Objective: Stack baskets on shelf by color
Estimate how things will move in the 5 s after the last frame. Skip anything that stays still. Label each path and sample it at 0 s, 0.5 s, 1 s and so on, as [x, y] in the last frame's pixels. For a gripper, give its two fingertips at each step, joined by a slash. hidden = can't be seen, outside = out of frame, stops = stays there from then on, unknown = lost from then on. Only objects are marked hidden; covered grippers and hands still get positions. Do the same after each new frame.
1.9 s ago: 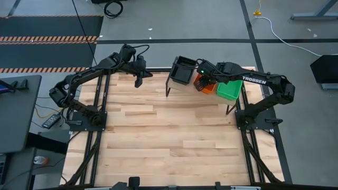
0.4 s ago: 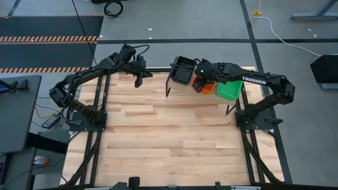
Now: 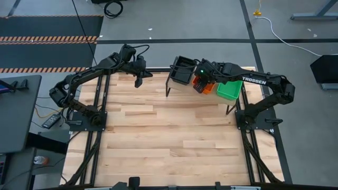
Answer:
robot's left gripper: [152, 76]/[152, 76] [152, 76]/[152, 77] [152, 76]/[152, 77] [152, 76]/[152, 77] [152, 76]/[152, 77] [152, 76]/[152, 77] [154, 75]/[154, 76] [153, 83]/[153, 83] [143, 93]/[143, 93] [142, 100]/[142, 100] [142, 103]/[142, 103]
robot's right gripper: [198, 80]/[201, 76] [200, 79]/[203, 74] [200, 79]/[203, 74] [198, 81]/[201, 76] [199, 80]/[200, 75] [199, 79]/[201, 74] [199, 78]/[202, 73] [197, 94]/[198, 89] [199, 109]/[199, 108] [203, 119]/[203, 119] [216, 128]/[216, 127]

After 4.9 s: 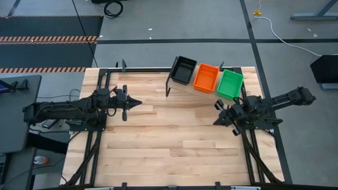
robot's left gripper: [142, 102]/[142, 102] [138, 103]/[138, 103] [137, 104]/[137, 104] stops
robot's right gripper: [212, 123]/[212, 123] [219, 128]/[219, 128] [218, 128]/[218, 128] [218, 130]/[218, 130] [216, 128]/[216, 127] stops

